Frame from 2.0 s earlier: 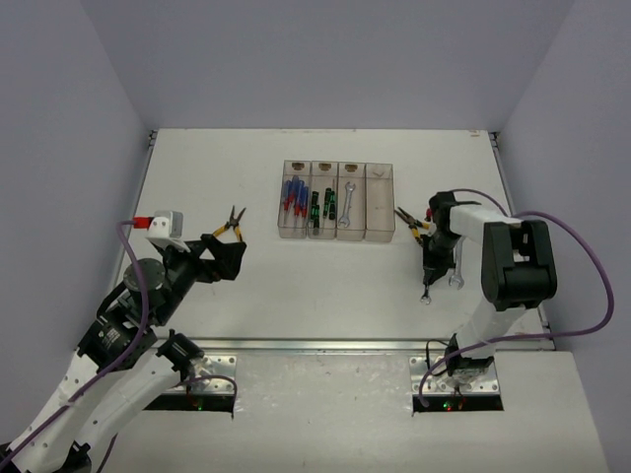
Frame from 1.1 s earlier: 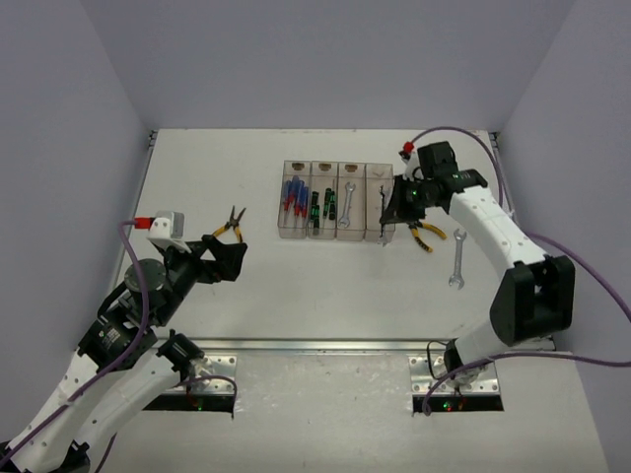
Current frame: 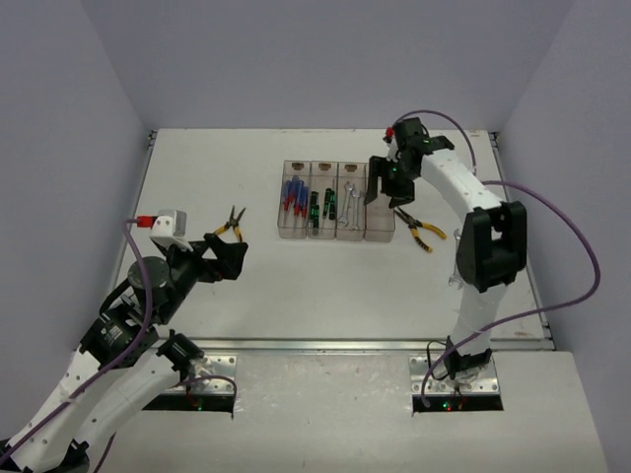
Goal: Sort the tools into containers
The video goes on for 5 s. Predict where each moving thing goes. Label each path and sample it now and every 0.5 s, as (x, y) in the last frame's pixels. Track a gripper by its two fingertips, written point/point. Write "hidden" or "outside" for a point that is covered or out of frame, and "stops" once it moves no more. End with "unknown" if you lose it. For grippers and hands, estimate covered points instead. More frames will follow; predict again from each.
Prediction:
large silver wrench: (458, 259) (458, 259) (458, 259) (457, 257) (449, 240) (388, 203) (355, 202) (349, 207) stops
robot's right gripper: (369, 202)/(391, 205) (449, 257)/(475, 266) (449, 260)/(462, 264) (455, 261)/(455, 261) (447, 249)/(447, 249) (383, 205)/(384, 205) (353, 196)/(353, 196) (346, 192)/(366, 195) (418, 222)/(430, 223) (417, 244)/(425, 244) (418, 244)/(419, 244)

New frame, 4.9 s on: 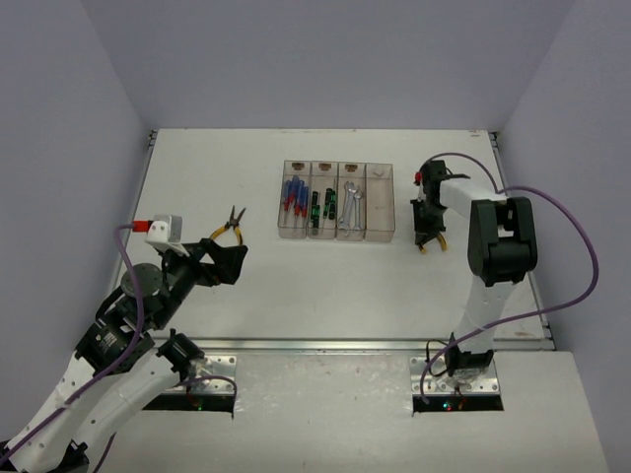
yellow-handled pliers: (427, 229) (395, 210) (375, 199) (372, 204) stops
robot's left gripper: (212, 241)/(247, 246) (214, 241)/(248, 246) (214, 241)/(249, 246) (215, 241)/(250, 246) (222, 247)/(259, 246) (194, 249)/(225, 235) (196, 241)/(219, 234) (205, 235)/(216, 233) (217, 243)/(230, 238) (212, 207)/(235, 198) (235, 242)/(254, 241)
robot's right gripper: (419, 242)/(420, 242) (394, 214)/(396, 214) (368, 201)/(369, 202) (365, 191)/(376, 198) (377, 181)/(406, 188) (378, 247)/(406, 246) (379, 246)/(407, 245) stops

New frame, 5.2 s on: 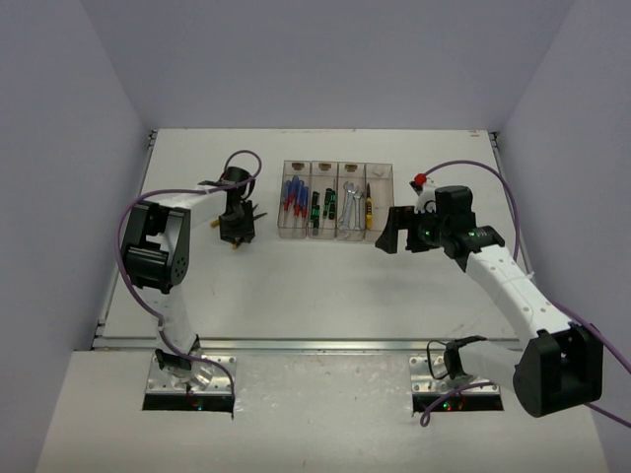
yellow-handled pliers: (239, 224) (232, 228) (239, 234) (256, 236) (266, 247) (268, 251) (329, 212) (377, 180) (381, 194) (380, 204) (380, 205)
robot's left gripper: (237, 242)/(247, 241) (241, 242)/(243, 242) (249, 241)/(250, 241) (267, 253)/(267, 253) (271, 265)/(272, 265) (271, 267)/(271, 267) (248, 247)/(271, 252) (226, 230)/(256, 235) (223, 238)/(254, 244) (223, 237)/(254, 243) (203, 233)/(238, 232)
robot's right gripper: (377, 243)/(405, 240) (377, 244)/(404, 241) (358, 255)/(376, 252) (305, 260)/(326, 259) (263, 238)/(284, 238) (259, 241)/(261, 241) (306, 223)/(308, 223) (386, 151)/(388, 152) (381, 192)/(384, 192) (372, 185)/(399, 185) (400, 214)/(436, 213)

